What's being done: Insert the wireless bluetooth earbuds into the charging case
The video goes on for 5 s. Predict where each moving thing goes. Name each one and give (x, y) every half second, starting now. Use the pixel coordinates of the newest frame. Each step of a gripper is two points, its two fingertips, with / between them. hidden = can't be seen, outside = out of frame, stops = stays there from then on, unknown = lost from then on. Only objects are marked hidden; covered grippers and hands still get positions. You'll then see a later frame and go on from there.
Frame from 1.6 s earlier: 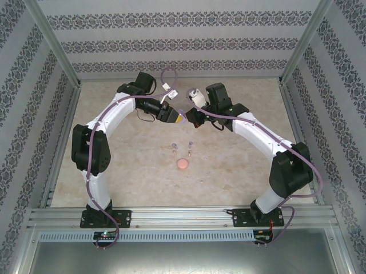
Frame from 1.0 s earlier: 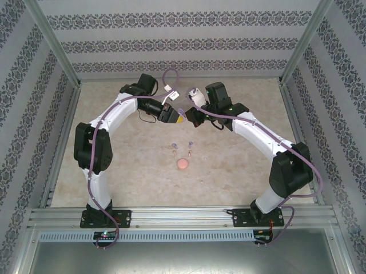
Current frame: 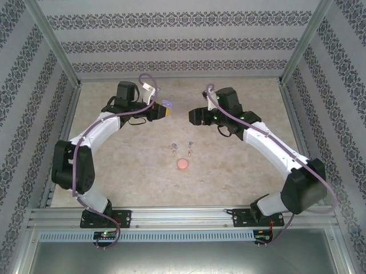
purple round charging case: (167, 106) (153, 96) (142, 87) (137, 84) (135, 83) (135, 83) (135, 83) (136, 84) (142, 88) (160, 97) (169, 100)
robot's left gripper: (167, 109)/(169, 110) (152, 98)/(155, 99) (143, 88)/(147, 89) (139, 85)/(142, 86) (138, 85)/(141, 86) (138, 85)/(141, 86) (138, 85)/(141, 86) (138, 85)/(142, 86) (143, 89)/(146, 91) (164, 99)/(167, 101) (171, 101)/(174, 104)
robot's right gripper: (190, 114)/(202, 112) (174, 132)/(185, 129) (170, 142)/(179, 137) (170, 145)/(178, 140) (170, 146)/(177, 141) (171, 145)/(177, 141) (171, 146)/(175, 143) (173, 144)/(176, 142) (178, 124)/(182, 123) (187, 98)/(191, 97) (188, 84)/(192, 83)

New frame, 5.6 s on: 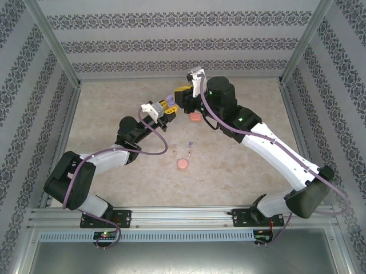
purple round charging case: (171, 101) (170, 101) (170, 100) (170, 100) (171, 100) (172, 100) (169, 100) (163, 101) (159, 103) (157, 104) (156, 104)
purple earbud: hidden hidden hidden hidden hidden (172, 103) (168, 103) (162, 104) (158, 106) (156, 107) (155, 107)
robot's left gripper: (174, 102)/(177, 105) (174, 101)/(177, 104) (174, 101)/(177, 104) (174, 102)/(177, 105) (175, 102)/(177, 105) (175, 101)/(178, 104) (173, 99)/(176, 102) (165, 102)/(168, 105) (161, 104)/(165, 107) (159, 104)/(162, 107) (158, 105)/(162, 107)
robot's right gripper: (174, 91)/(178, 89) (171, 94)/(175, 93) (169, 97)/(172, 95) (169, 98)/(173, 97) (168, 102)/(172, 100) (168, 94)/(183, 88) (195, 93)/(210, 93) (193, 129)/(206, 131) (189, 134)/(198, 137) (189, 138)/(196, 140) (187, 140)/(194, 141)

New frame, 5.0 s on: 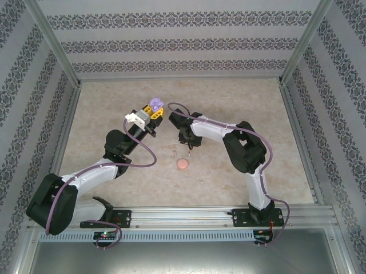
purple round charging case: (156, 104) (156, 104) (156, 104) (156, 104) (156, 104) (156, 104) (158, 105) (164, 105) stops
purple earbud: (155, 107) (155, 107) (155, 107) (155, 107) (155, 107) (155, 107) (157, 107) (163, 108) (165, 107) (165, 107) hidden
robot's left gripper: (158, 105)/(162, 107) (158, 105)/(161, 108) (158, 105)/(161, 108) (158, 105)/(161, 108) (158, 105)/(161, 107) (158, 104)/(162, 107) (160, 105)/(164, 108) (167, 105)/(170, 108) stops
robot's right gripper: (187, 140)/(194, 141) (188, 140)/(194, 142) (188, 141)/(193, 142) (188, 141)/(192, 142) (190, 142)/(193, 142) (191, 127)/(195, 127) (195, 101)/(198, 102) (188, 90)/(191, 91) (177, 89)/(181, 89) (168, 93)/(172, 94) (168, 96)/(172, 97)

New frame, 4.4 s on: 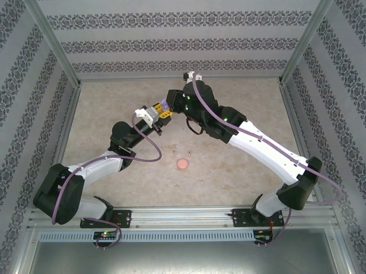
purple round charging case: (166, 104) (167, 105) (167, 106) (167, 106) hidden hidden (170, 108) (174, 111) (176, 112) (179, 111) (181, 110)
purple earbud: (165, 107) hidden hidden hidden hidden hidden (169, 111) (172, 114) hidden hidden hidden
robot's left gripper: (169, 105)/(172, 108) (170, 105)/(173, 108) (170, 106)/(173, 109) (170, 106)/(173, 109) (170, 106)/(173, 109) (170, 105)/(173, 109) (173, 110)/(175, 113) (176, 115)/(178, 119) (180, 116)/(182, 119) (182, 113)/(184, 116) (182, 110)/(184, 112)
robot's right gripper: (169, 92)/(173, 93) (168, 96)/(172, 97) (169, 98)/(172, 98) (169, 99)/(172, 100) (166, 100)/(175, 101) (173, 91)/(188, 94) (178, 82)/(191, 85) (173, 89)/(183, 91) (179, 106)/(187, 106) (201, 109)/(212, 111) (205, 126)/(218, 129)

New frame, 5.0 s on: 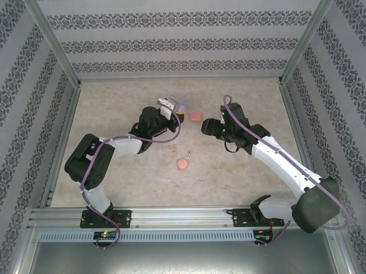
purple round charging case: (181, 110) hidden hidden hidden hidden hidden (184, 117) stops
robot's left gripper: (182, 110)/(184, 112) (178, 102)/(180, 102) (181, 110)/(182, 108) (183, 115)/(185, 113) (183, 120)/(187, 117) (181, 119)/(186, 116) (174, 118)/(181, 115) (157, 102)/(166, 100) (139, 100)/(151, 99) (127, 102)/(146, 98) (115, 105)/(134, 97)
robot's right gripper: (205, 126)/(218, 129) (208, 125)/(221, 129) (209, 126)/(222, 131) (209, 126)/(222, 130) (209, 126)/(222, 131) (210, 125)/(223, 130) (210, 125)/(224, 130) (214, 128)/(229, 133) (205, 137)/(222, 138) (200, 139)/(222, 139) (198, 128)/(220, 127)

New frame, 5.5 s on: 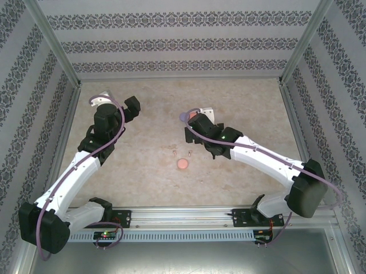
pink round charging case: (182, 164) (182, 164) (182, 164) (182, 164) (182, 164) hidden hidden (190, 162) hidden hidden (190, 164)
robot's left gripper: (113, 108)/(132, 99) (116, 122)/(134, 112) (122, 123)/(141, 115) (125, 122)/(143, 115) (125, 123)/(144, 115) (126, 122)/(145, 114) (127, 122)/(146, 115) (130, 121)/(148, 114) stops
robot's right gripper: (191, 130)/(213, 128) (181, 147)/(201, 146) (176, 159)/(194, 159) (174, 161)/(190, 161) (178, 164)/(193, 164) (187, 167)/(204, 167) (184, 153)/(200, 159) (186, 156)/(199, 164) (187, 160)/(198, 166) (186, 162)/(196, 165) (183, 161)/(196, 166)

